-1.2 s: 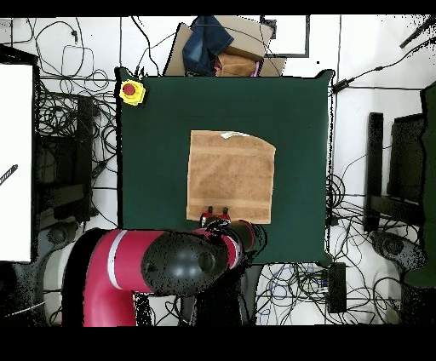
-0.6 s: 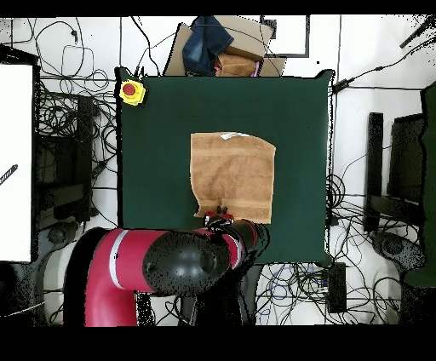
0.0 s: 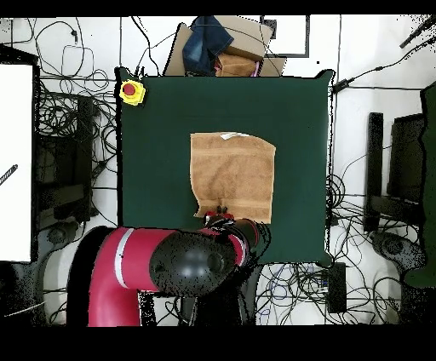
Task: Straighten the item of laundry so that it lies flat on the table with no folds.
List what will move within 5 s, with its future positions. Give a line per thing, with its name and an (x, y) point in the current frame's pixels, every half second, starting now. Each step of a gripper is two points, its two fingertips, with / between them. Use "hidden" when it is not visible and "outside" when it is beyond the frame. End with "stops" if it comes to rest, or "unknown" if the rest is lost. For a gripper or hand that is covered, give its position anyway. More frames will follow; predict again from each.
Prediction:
tan towel: (233, 178) (233, 178) (233, 178) (233, 178) (233, 178) (233, 178) (233, 178) (233, 178) (233, 178) (232, 178) (228, 188)
gripper: (221, 206)/(221, 206) (221, 206)/(221, 206) (221, 206)/(221, 206) (221, 206)/(221, 206) (221, 206)/(221, 206) (221, 206)/(221, 206) (221, 206)/(221, 206) (221, 206)/(221, 206) (221, 206)/(221, 206) (220, 208)/(220, 208) (215, 218)/(215, 218)

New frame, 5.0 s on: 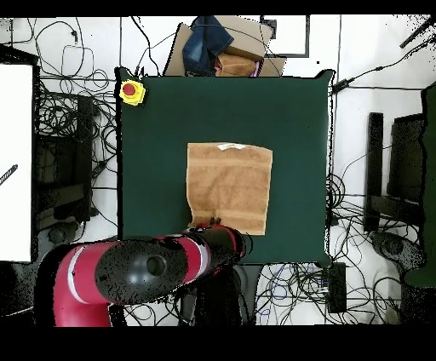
tan towel: (228, 188) (225, 202) stops
gripper: (215, 218)/(215, 218) (214, 234)/(214, 234) (214, 235)/(214, 235) (214, 235)/(214, 235) (214, 235)/(214, 235) (212, 236)/(222, 236) (211, 236)/(222, 237) (202, 263)/(213, 264) (218, 268)/(229, 273) (216, 249)/(228, 254) (212, 230)/(224, 234)

